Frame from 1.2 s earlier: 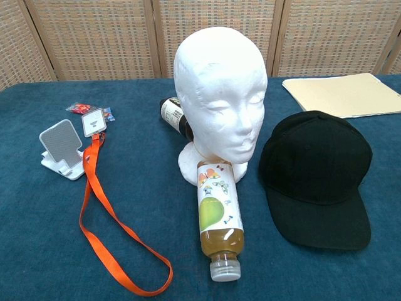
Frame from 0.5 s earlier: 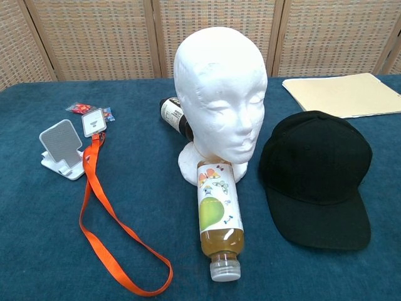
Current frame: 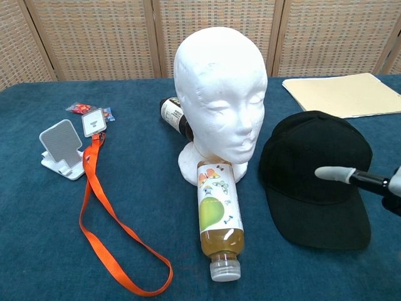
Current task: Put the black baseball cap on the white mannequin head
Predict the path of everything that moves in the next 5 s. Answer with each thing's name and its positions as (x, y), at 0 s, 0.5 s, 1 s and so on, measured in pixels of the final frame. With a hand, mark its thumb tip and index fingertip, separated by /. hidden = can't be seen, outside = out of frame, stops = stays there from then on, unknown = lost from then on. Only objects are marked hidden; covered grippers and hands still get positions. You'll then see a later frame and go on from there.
black baseball cap: (316, 179) (316, 179) (316, 179) (312, 169) (312, 145) (313, 122) (315, 112) (321, 103) (331, 93) (347, 38) (310, 10)
five-fingered robot hand: (400, 252)/(315, 172) (358, 258)/(286, 190) (336, 257)/(276, 196) (323, 238)/(276, 189) (325, 200)/(290, 159) (326, 166)/(298, 130) (329, 147)/(311, 126) (337, 123)/(329, 112) (352, 92)/(348, 82) (388, 3)/(384, 0) outside

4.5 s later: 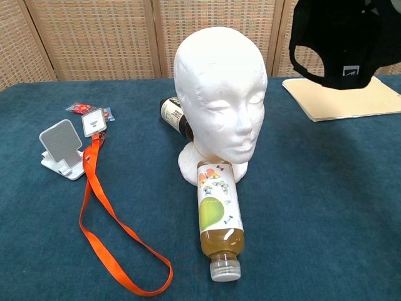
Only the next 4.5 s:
black baseball cap: (346, 35) (307, 8) (263, 5) (225, 6) (221, 16) (223, 35) (228, 57) (231, 65) stops
five-fingered robot hand: (388, 0)/(383, 0) outside outside outside (246, 6)/(234, 0) (245, 33)/(228, 20) (248, 64)/(228, 52) (260, 76)/(214, 43) (306, 73)/(227, 10) outside

